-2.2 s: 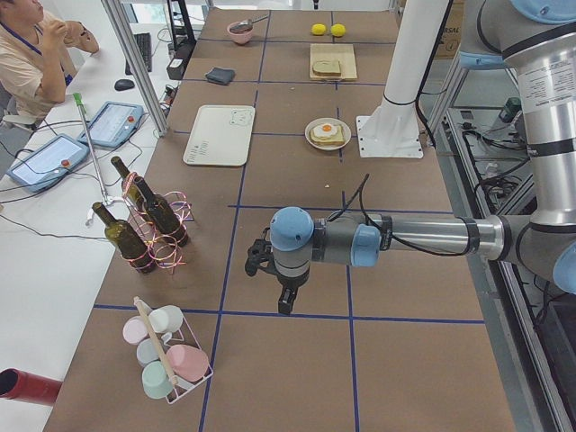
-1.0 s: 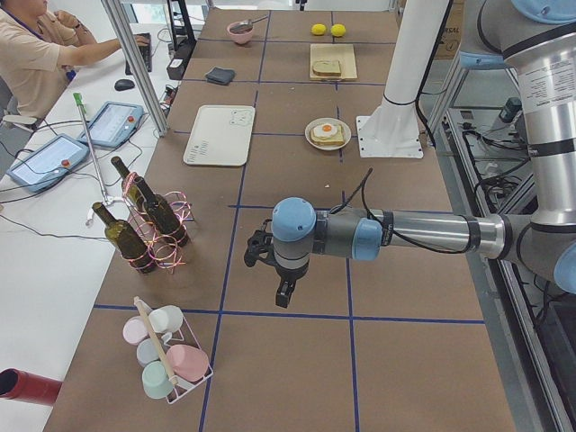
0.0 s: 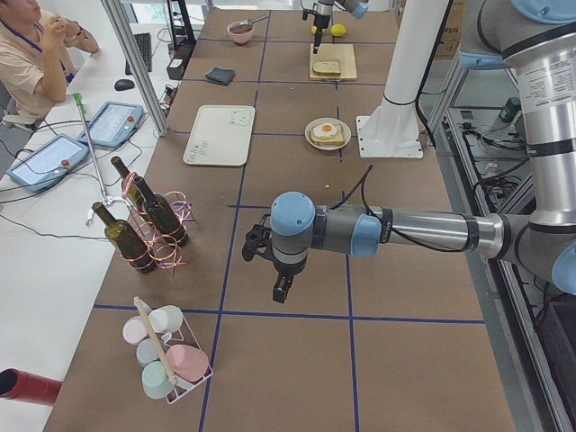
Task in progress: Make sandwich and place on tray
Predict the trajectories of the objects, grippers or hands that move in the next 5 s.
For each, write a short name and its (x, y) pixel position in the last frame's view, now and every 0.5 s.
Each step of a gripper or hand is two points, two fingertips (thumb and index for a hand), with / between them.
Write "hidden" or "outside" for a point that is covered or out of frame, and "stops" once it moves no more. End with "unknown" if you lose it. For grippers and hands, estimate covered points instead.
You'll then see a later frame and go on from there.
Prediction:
plain bread slice: (327, 67) (327, 67) (327, 67) (327, 67) (327, 68) (327, 68) (324, 73) (323, 82) (324, 102) (325, 121) (326, 126)
robot's right gripper: (315, 55)/(316, 50) (320, 62)/(321, 59) (322, 64)/(322, 60) (323, 65)/(323, 62) (324, 66)/(324, 64) (324, 65)/(324, 65) (324, 62)/(324, 62) (318, 73)/(318, 73) (319, 97)/(319, 97) (322, 114)/(322, 114) (323, 119)/(322, 118)

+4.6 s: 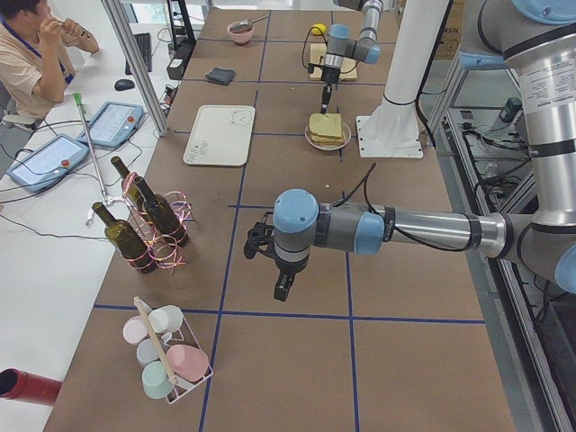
hand on the left: (52, 21)/(61, 23) (54, 28)/(63, 32) (56, 34)/(65, 40) (57, 38)/(66, 44) (57, 37)/(65, 43) (56, 36)/(65, 42) (56, 36)/(65, 41) (56, 36)/(65, 41) (58, 36)/(67, 40) (59, 34)/(69, 37) (58, 29)/(68, 32)
robot's left gripper: (284, 295)/(295, 266) (284, 296)/(295, 266) (277, 289)/(290, 260) (246, 254)/(266, 231) (223, 210)/(249, 193) (253, 176)/(273, 157) (292, 159)/(300, 138) (319, 156)/(320, 138) (322, 153)/(322, 142) (324, 154)/(324, 145) (327, 151)/(327, 150)
robot's right gripper: (322, 115)/(322, 115) (322, 118)/(321, 118) (310, 105)/(310, 99) (287, 77)/(286, 68) (285, 40)/(281, 30) (301, 15)/(297, 6) (312, 8)/outside stops

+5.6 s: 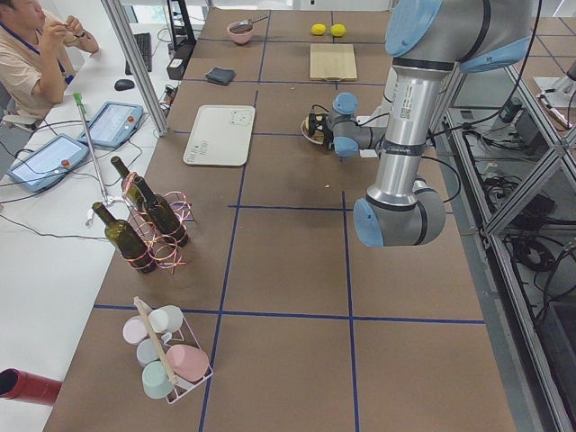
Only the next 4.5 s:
plain bread slice: (323, 125) (274, 119) (227, 114) (223, 122) (220, 128) stops
round white plate: (324, 131) (275, 124) (228, 118) (225, 127) (222, 132) stops
bread slice with fried egg: (324, 131) (275, 124) (228, 118) (224, 127) (221, 132) stops
robot's left gripper: (325, 145)/(325, 144) (279, 136)/(280, 135) (227, 134)/(227, 133) (217, 142)/(217, 141) (214, 146)/(223, 132) (221, 159)/(235, 144) (233, 232)/(251, 212) (271, 293)/(283, 265) (296, 323)/(300, 290) (290, 320)/(296, 288)

